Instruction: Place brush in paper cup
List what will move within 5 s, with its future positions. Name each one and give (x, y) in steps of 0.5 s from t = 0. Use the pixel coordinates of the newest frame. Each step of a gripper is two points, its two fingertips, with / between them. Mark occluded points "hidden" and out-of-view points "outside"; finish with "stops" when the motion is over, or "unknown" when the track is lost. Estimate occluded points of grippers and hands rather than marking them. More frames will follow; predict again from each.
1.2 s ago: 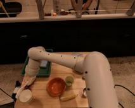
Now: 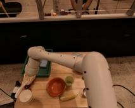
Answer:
white dish brush with black bristles: (21, 88) (19, 93) (19, 96) (21, 95) (28, 93) (37, 94) (44, 96) stops
robot's right gripper: (27, 86)/(25, 85) (24, 90)/(22, 89) (25, 93)/(24, 92) (31, 95)/(23, 90) (35, 96)/(21, 86) (36, 95)/(22, 85) stops

